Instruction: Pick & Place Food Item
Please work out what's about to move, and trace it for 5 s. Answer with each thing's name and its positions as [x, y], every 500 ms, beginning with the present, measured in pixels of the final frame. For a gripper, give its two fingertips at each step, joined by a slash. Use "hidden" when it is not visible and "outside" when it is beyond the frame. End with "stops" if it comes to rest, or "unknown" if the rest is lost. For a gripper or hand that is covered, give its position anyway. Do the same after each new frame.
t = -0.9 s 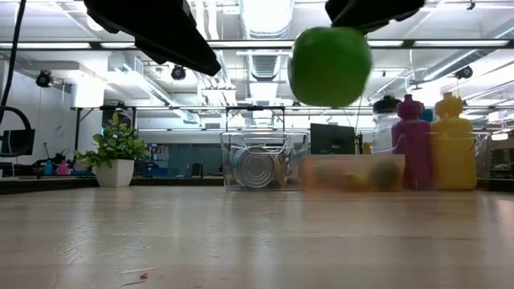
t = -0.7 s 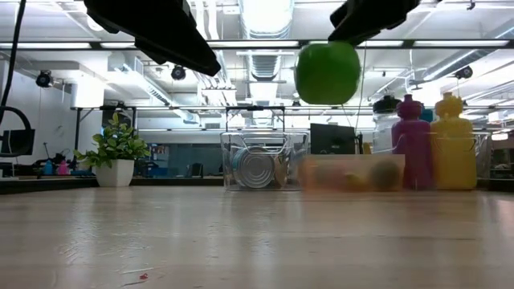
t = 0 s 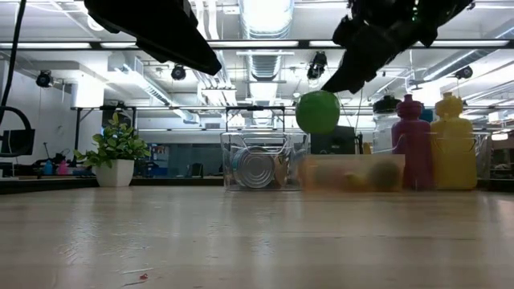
green apple: [318, 112] [315, 116] [319, 118] [322, 136] [325, 155] [327, 169] stops
robot's left gripper: [218, 70]/[212, 62] [218, 70]/[212, 62] [218, 70]/[212, 62] [218, 70]/[212, 62] [218, 70]/[212, 62] [219, 69]/[213, 60] [220, 68]/[214, 59] [217, 48]/[215, 45] [186, 17]/[186, 16] [146, 14]/[146, 14] [128, 15]/[128, 15]
robot's right gripper: [321, 93]/[321, 93] [320, 94]/[320, 94] [323, 98]/[323, 98] [330, 119]/[330, 119] [332, 136]/[332, 136] [330, 149]/[330, 150] [331, 132]/[331, 136] [352, 71]/[350, 74] [386, 16]/[386, 17] [397, 10]/[397, 10] [414, 12]/[414, 12]

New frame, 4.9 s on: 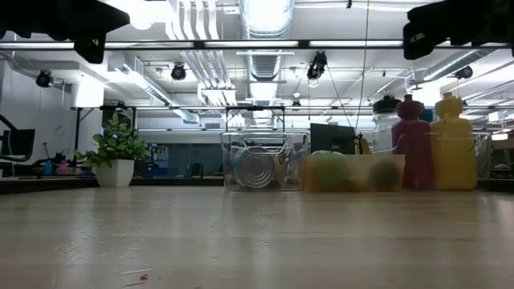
robot's left gripper: [130, 17]/[130, 17] [123, 8]/[123, 8] [110, 20]/[110, 20] [110, 34]/[110, 34] [112, 57]/[112, 56] stops
robot's right gripper: [409, 15]/[409, 16] outside [438, 10]/[438, 11] [430, 38]/[430, 38] [418, 60]/[418, 60] [410, 68]/[409, 68] stops

